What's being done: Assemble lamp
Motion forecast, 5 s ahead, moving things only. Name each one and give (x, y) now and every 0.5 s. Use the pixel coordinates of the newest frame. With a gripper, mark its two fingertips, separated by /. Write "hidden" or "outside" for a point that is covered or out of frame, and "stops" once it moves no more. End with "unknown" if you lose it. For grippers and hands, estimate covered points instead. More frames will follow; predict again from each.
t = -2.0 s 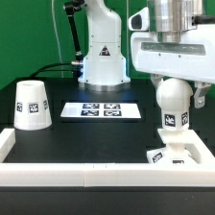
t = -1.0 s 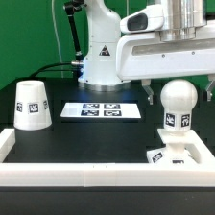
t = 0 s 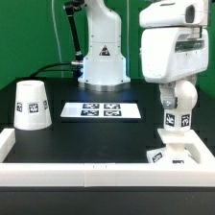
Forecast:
gripper: (172, 108)/(186, 101) (182, 109)/(179, 102) (182, 109)/(177, 103) (176, 109)/(184, 104) (170, 108)/(191, 105) (165, 107)/(194, 106) (157, 105)/(193, 108) (156, 105)/(191, 108) (165, 102)/(191, 108) (173, 102)/(188, 110) (170, 101)/(196, 109)

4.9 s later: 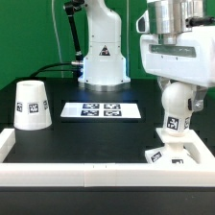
gripper: (170, 101)/(194, 109) (162, 104)/(201, 106) (158, 106)/(201, 104) (163, 108)/(196, 103) (165, 110)/(189, 103) (178, 112)/(178, 102) (184, 113)/(176, 104) (176, 112)/(175, 105) (168, 111)/(186, 106) (164, 110)/(191, 108) (159, 106)/(194, 109)

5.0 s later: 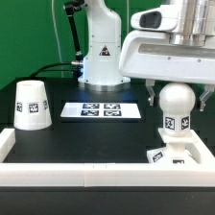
gripper: (159, 106)/(194, 109) (160, 104)/(193, 111) (165, 102)/(185, 112) (173, 101)/(182, 114) (171, 101)/(194, 114) (167, 105)/(206, 110) (162, 108)/(205, 107) (164, 106)/(201, 100) (164, 109)/(194, 100) (171, 110)/(182, 99) (176, 112)/(169, 100)

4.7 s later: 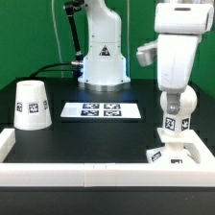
white lamp bulb: (178, 109) (178, 109) (189, 108) (188, 107) (183, 108) (180, 110) (180, 110) (180, 110) (179, 110) (181, 110) (182, 110)
gripper: (174, 112)/(177, 100) (174, 113)/(166, 100) (171, 109)/(169, 104) (165, 107)/(165, 107) (162, 108)/(160, 101) (173, 108)/(168, 97) (179, 115)/(175, 102) (182, 117)/(179, 104) (178, 116)/(181, 105) (173, 114)/(191, 107) (170, 112)/(196, 108)

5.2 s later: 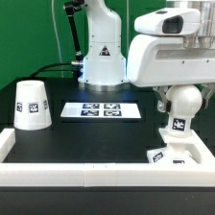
white lamp bulb: (182, 110) (182, 110) (181, 110) (181, 110) (180, 109) (176, 108) (172, 108) stops
white lamp base: (175, 153) (175, 153) (175, 153) (175, 153) (173, 151) (171, 151) (169, 152) stops
gripper: (168, 111)/(197, 108) (164, 109)/(200, 111) (165, 108)/(199, 112) (167, 107)/(197, 114) (172, 104)/(192, 114) (176, 103)/(194, 114) (178, 103)/(202, 115) (180, 95)/(211, 107) (180, 99)/(209, 109) (153, 97)/(187, 104) (129, 96)/(162, 102)

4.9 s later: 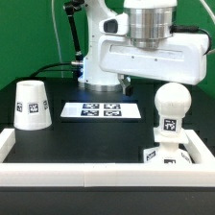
gripper: (132, 96)/(165, 102) (109, 96)/(143, 100) (65, 94)/(99, 96) (50, 94)/(83, 96) (31, 85)/(63, 86) (33, 80)/(64, 81) (31, 80)/(62, 81) (32, 84)/(61, 85) (32, 91)/(61, 93) (43, 91)/(47, 91) (46, 91)/(48, 91)

